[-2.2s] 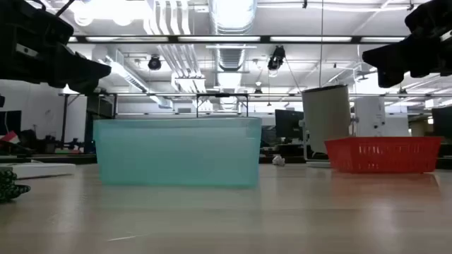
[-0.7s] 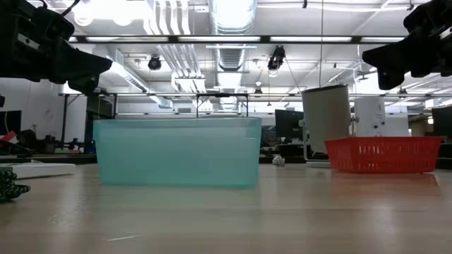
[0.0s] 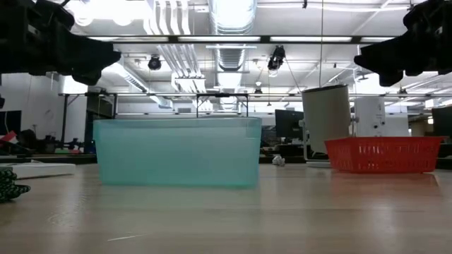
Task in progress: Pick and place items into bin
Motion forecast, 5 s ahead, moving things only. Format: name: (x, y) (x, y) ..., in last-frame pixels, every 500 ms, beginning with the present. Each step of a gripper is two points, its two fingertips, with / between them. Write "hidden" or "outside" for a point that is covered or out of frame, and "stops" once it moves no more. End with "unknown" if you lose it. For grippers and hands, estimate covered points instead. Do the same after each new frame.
robot's left gripper: (122, 66)/(115, 60) (133, 47)/(123, 36) (140, 48)/(132, 40) (144, 48)/(137, 40) (145, 48)/(137, 40) (145, 49)/(137, 41) stops
robot's right gripper: (358, 51)/(352, 59) (359, 35)/(349, 45) (360, 30)/(350, 41) (383, 8)/(361, 24) (357, 22)/(338, 38) (354, 38)/(340, 54) (374, 69)/(366, 83) outside outside outside outside

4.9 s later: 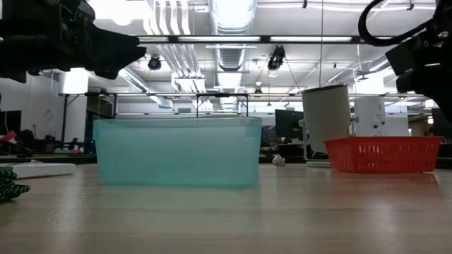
small blue can: hidden hidden hidden hidden hidden hidden hidden (425, 111) (387, 103) (364, 95) (366, 97)
robot's right gripper: outside outside outside outside outside outside outside (429, 108)/(409, 108) (396, 98)/(382, 100) (366, 94)/(357, 96) (371, 94)/(363, 97)

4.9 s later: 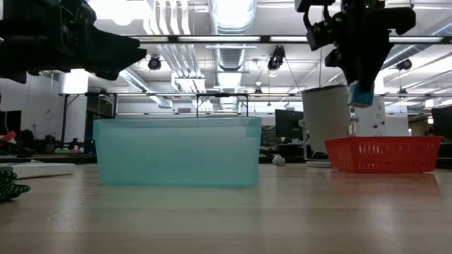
small blue can: (361, 95) (384, 109) (395, 124) (400, 136) (404, 147) (404, 149) (405, 159) stops
robot's right gripper: (366, 93)/(359, 96) (392, 109)/(382, 111) (411, 127)/(399, 128) (403, 136)/(391, 136) (417, 145)/(403, 144) (417, 145)/(402, 144) (417, 145)/(401, 144) (397, 123)/(390, 124) (383, 74)/(379, 80) (387, 45)/(381, 52) (428, 51)/(421, 57)

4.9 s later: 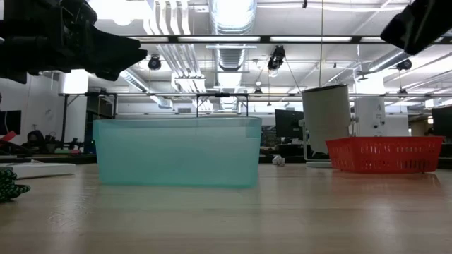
robot's left gripper: (147, 53)/(140, 46) (147, 54)/(140, 46) (148, 57)/(141, 50) (148, 62)/(141, 55) stops
robot's right gripper: (421, 48)/(414, 54) outside/(451, 34) outside outside outside outside outside outside outside outside outside

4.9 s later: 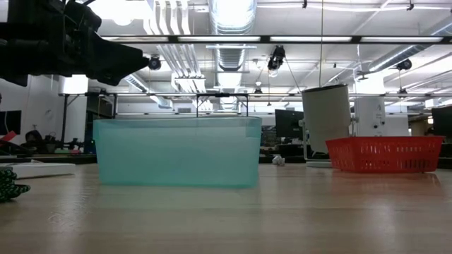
white and green cardboard box: hidden hidden hidden hidden (446, 121) (426, 78) (387, 36) (340, 37) (292, 38) (264, 31) (242, 21)
robot's left gripper: (149, 61)/(142, 55) (149, 61)/(142, 55) (149, 61)/(142, 55) (149, 60)/(142, 53) (149, 59)/(142, 53) (149, 60)/(142, 54) (149, 60)/(142, 53) (149, 60)/(142, 53) (149, 59)/(141, 52) (145, 48)/(132, 40) (132, 21)/(105, 17)
robot's right gripper: outside outside outside outside outside outside outside (310, 54)/(310, 54) outside outside outside

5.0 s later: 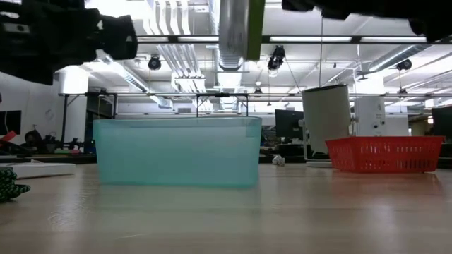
white and green cardboard box: (242, 21) (240, 19) (238, 19) (237, 19) (237, 20) (237, 18) (235, 18) (231, 20) (206, 24) (196, 30) (197, 33)
robot's left gripper: (132, 21)/(105, 17) (181, 6)/outside (228, 1)/outside outside outside outside outside outside (203, 7)/(199, 6) (193, 20)/(190, 18) (190, 32)/(188, 30)
robot's right gripper: outside outside outside outside outside outside outside outside outside (257, 22)/(243, 25) (258, 61)/(246, 60)

